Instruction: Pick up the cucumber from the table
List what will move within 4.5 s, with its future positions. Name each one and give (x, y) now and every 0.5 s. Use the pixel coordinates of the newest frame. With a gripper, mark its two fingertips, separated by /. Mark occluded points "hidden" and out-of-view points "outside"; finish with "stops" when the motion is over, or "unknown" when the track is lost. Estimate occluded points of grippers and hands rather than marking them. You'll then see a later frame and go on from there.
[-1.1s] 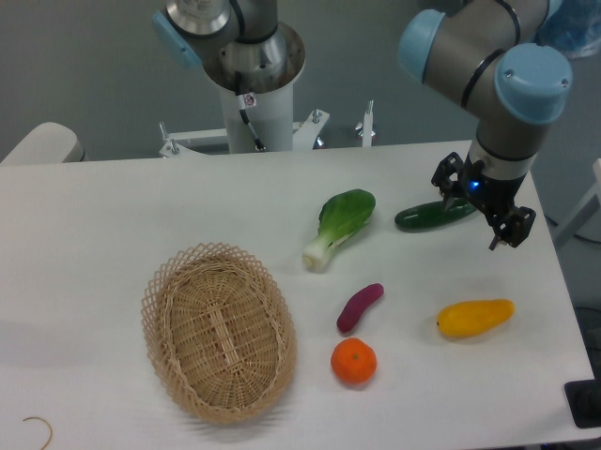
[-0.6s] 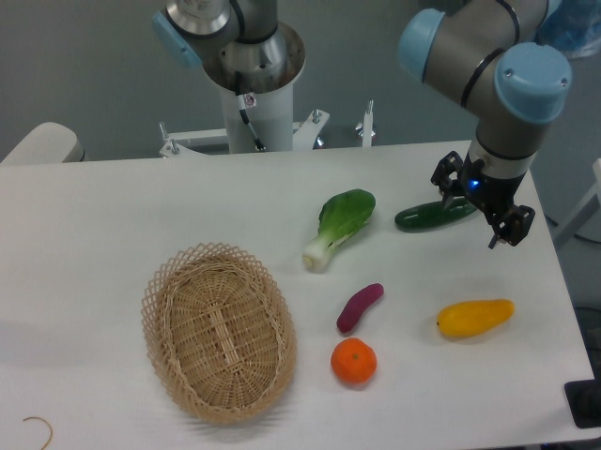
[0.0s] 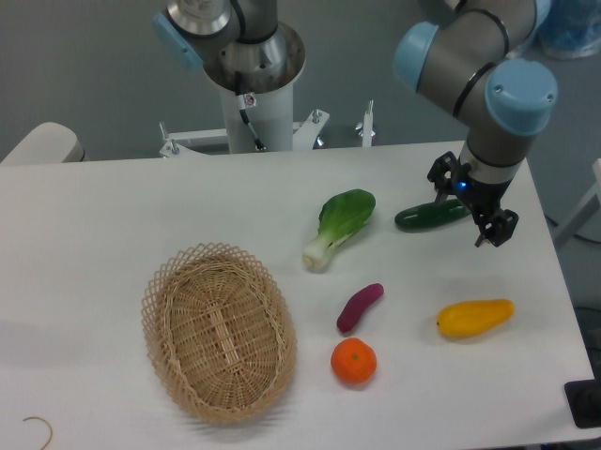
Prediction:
dark green cucumber: (437, 214) (437, 214) (437, 214) (437, 214) (437, 214) (436, 214) (441, 214) (458, 220) (448, 236) (428, 251)
gripper: (477, 243)/(438, 205) (468, 225)/(440, 189) (457, 228)/(430, 192) (447, 228)/(422, 192) (443, 229)/(418, 193) (438, 224)/(425, 206) (440, 222)/(431, 209) (464, 229)/(452, 216) (455, 242)/(440, 228) (425, 262)/(408, 248)

